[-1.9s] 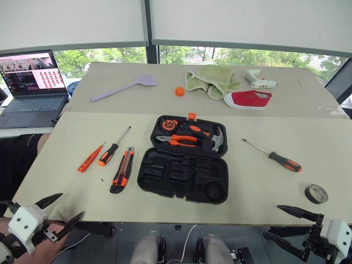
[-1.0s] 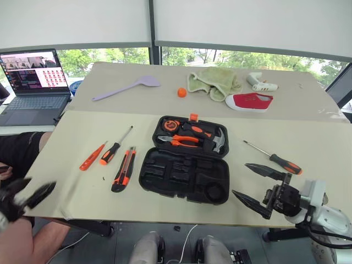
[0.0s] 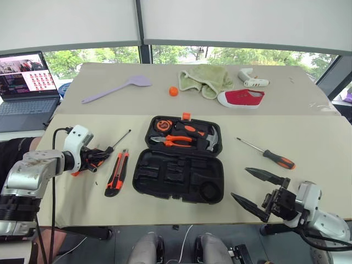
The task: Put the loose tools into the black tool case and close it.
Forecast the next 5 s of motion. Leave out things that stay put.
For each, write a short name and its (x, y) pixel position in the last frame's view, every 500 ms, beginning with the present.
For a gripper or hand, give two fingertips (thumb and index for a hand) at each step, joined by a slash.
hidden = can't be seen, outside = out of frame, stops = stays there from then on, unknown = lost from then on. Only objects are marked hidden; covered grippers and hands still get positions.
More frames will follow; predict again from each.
black and orange screwdriver: (110, 150) (150, 131) (163, 145) (177, 158) (178, 159) (180, 160) (177, 160) stops
black and orange screwdriver: (272, 155) (272, 155) (272, 155) (272, 155) (272, 155) (272, 155) (272, 155) (270, 152) (265, 143) (208, 158) (190, 167)
left gripper: (105, 152)/(109, 155) (144, 131)/(144, 137) (158, 144)/(158, 148) (172, 156)/(172, 160) (177, 157)/(177, 160) (182, 158)/(182, 161) (143, 163)/(149, 183) (134, 160)/(142, 189) (138, 158)/(148, 185) (125, 164)/(136, 188) (122, 170)/(134, 194)
right gripper: (245, 168)/(231, 193) (268, 155)/(251, 177) (263, 156)/(247, 180) (258, 158)/(243, 182) (258, 161)/(243, 183) (266, 162)/(249, 183) (307, 167)/(287, 184) (307, 155)/(292, 169) (285, 146)/(279, 157) (222, 157)/(221, 167) (203, 163)/(203, 173)
human hand: outside outside outside outside outside (1, 173)/(3, 182) outside (2, 182)/(3, 190) outside outside outside

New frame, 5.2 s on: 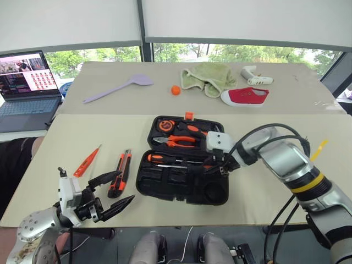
orange voltage tester pen: (89, 159) (89, 159) (89, 159) (89, 159) (89, 159) (89, 159) (87, 161) (90, 149) (162, 163) (165, 174) (166, 170)
left gripper: (122, 172)/(135, 195) (125, 170)/(137, 194) (124, 171)/(137, 193) (111, 176)/(126, 197) (28, 207)/(53, 212) (42, 175)/(64, 179) (73, 159)/(89, 164) (89, 147)/(94, 152) (154, 160)/(154, 168) (159, 171)/(158, 178) (161, 166)/(160, 173)
right gripper: (202, 164)/(203, 173) (203, 164)/(205, 173) (193, 159)/(195, 165) (190, 164)/(191, 168) (223, 152)/(220, 167) (238, 146)/(231, 172) (228, 138)/(222, 167) (233, 145)/(228, 174) (244, 153)/(238, 181) (246, 162)/(240, 191) (245, 161)/(239, 190)

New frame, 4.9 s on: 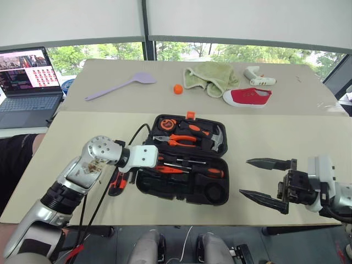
orange and black utility knife: (120, 173) (120, 173) (120, 173) (120, 173) (120, 173) (120, 173) (120, 173) (120, 173) (120, 173) (124, 170) (146, 166)
left gripper: (161, 167)/(160, 173) (162, 164)/(161, 175) (165, 166)/(164, 170) (168, 168)/(167, 173) (160, 169)/(160, 177) (138, 159)/(143, 172) (117, 150)/(125, 168) (71, 173)/(91, 184) (105, 170)/(125, 177) (117, 169)/(130, 176) (141, 162)/(143, 177)
right gripper: (246, 161)/(239, 190) (243, 157)/(236, 186) (241, 156)/(234, 184) (239, 156)/(231, 183) (240, 156)/(232, 183) (246, 157)/(237, 183) (252, 157)/(243, 183) (244, 157)/(238, 185) (234, 149)/(229, 179) (237, 152)/(231, 181) (251, 163)/(244, 191)

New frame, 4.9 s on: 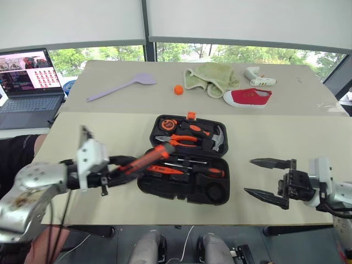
orange and black utility knife: (142, 162) (161, 179) (174, 188) (173, 182) (175, 182) (177, 185) (177, 185) (176, 186) (175, 187) stops
left gripper: (137, 159)/(140, 174) (156, 174)/(156, 188) (167, 182)/(166, 195) (166, 176)/(164, 190) (167, 176)/(164, 189) (170, 178)/(168, 191) (174, 180)/(176, 191) (178, 181)/(183, 190) (177, 181)/(183, 189) (173, 180)/(175, 185) (168, 178)/(168, 182)
right gripper: (250, 161)/(244, 189) (255, 171)/(247, 201) (256, 177)/(248, 207) (253, 180)/(246, 209) (252, 183)/(245, 212) (252, 183)/(244, 211) (251, 182)/(243, 209) (250, 181)/(242, 207) (250, 180)/(242, 206) (251, 179)/(242, 204) (252, 178)/(243, 203)

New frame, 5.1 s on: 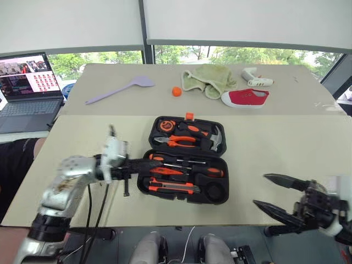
black and orange screwdriver: (178, 160) (178, 160) (178, 160) (178, 160) (178, 160) (178, 160) (178, 160) (178, 160) (175, 161) (186, 169) (187, 169)
black and orange screwdriver: (196, 169) (196, 169) (196, 169) (196, 169) (196, 169) (196, 169) (196, 169) (196, 169) (193, 170) (205, 176) (205, 176)
orange voltage tester pen: (166, 170) (166, 170) (166, 170) (166, 170) (166, 170) (166, 170) (166, 170) (166, 170) (164, 173) (178, 182) (179, 183)
orange and black utility knife: (173, 188) (173, 188) (173, 188) (173, 188) (173, 188) (173, 188) (173, 188) (173, 188) (171, 189) (186, 199) (188, 200)
roll of black tape: (315, 191) (315, 191) (315, 191) (315, 191) (282, 181) (221, 193) (218, 191) (218, 193) (216, 193) (233, 198) (234, 197)
black tool case: (184, 161) (184, 161) (184, 161) (184, 161) (184, 161) (184, 161) (184, 161) (184, 161) (184, 161) (197, 168) (197, 168)
left gripper: (162, 162)/(162, 166) (162, 168)/(164, 186) (162, 174)/(167, 207) (179, 177)/(179, 211) (183, 177)/(180, 208) (163, 177)/(164, 208) (155, 174)/(161, 202) (128, 148)/(139, 165) (147, 147)/(149, 151) (157, 158)/(157, 163) (134, 148)/(145, 156)
right gripper: (263, 175)/(253, 201) (303, 185)/(288, 206) (343, 194)/(324, 211) (321, 189)/(312, 199) (286, 180)/(283, 186) (224, 195)/(221, 202) (218, 193)/(217, 200) (233, 161)/(233, 177) (223, 156)/(224, 159) (234, 163)/(234, 168) (248, 144)/(240, 152)

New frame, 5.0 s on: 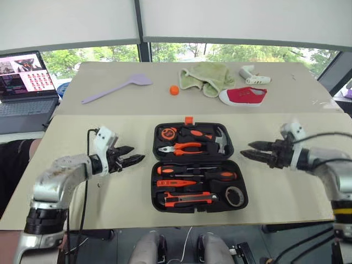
black and orange screwdriver: (187, 169) (187, 168) (185, 167) (183, 164) (179, 162) hidden hidden hidden hidden hidden hidden
black and orange screwdriver: (205, 176) (205, 175) (204, 174) (201, 169) (197, 167) hidden hidden hidden hidden hidden hidden
orange voltage tester pen: (179, 183) (178, 182) (177, 180) (174, 175) (171, 175) hidden hidden hidden hidden hidden hidden
orange and black utility knife: (188, 200) (187, 198) (186, 196) (184, 188) (180, 189) hidden hidden hidden hidden hidden hidden
roll of black tape: (234, 197) (234, 195) (233, 193) (232, 184) (225, 185) hidden hidden hidden hidden hidden hidden
black tool case: (197, 168) (197, 166) (196, 165) (194, 157) (192, 165) (196, 184) (195, 181) (190, 171) (186, 161) stops
black smartphone: hidden hidden hidden hidden hidden hidden hidden hidden hidden (18, 123) (34, 128)
left gripper: (134, 148)/(145, 156) (143, 139)/(152, 146) (148, 136)/(152, 141) (150, 130)/(150, 135) (137, 146)/(140, 152) (128, 164)/(134, 173) (137, 153)/(140, 159) (158, 156)/(159, 160) (180, 153)/(181, 156) (191, 162)/(192, 164) (192, 163)/(193, 166)
right gripper: (248, 144)/(240, 152) (242, 138)/(235, 145) (233, 135)/(230, 140) (227, 129)/(227, 133) (236, 149)/(237, 155) (245, 193)/(245, 201) (235, 202)/(234, 208) (216, 192)/(216, 195) (220, 181)/(221, 184) (210, 182)/(210, 185) (202, 179)/(202, 183)
human hand: outside outside outside outside outside outside outside outside outside (21, 126)/(24, 113) (40, 134)/(41, 116)

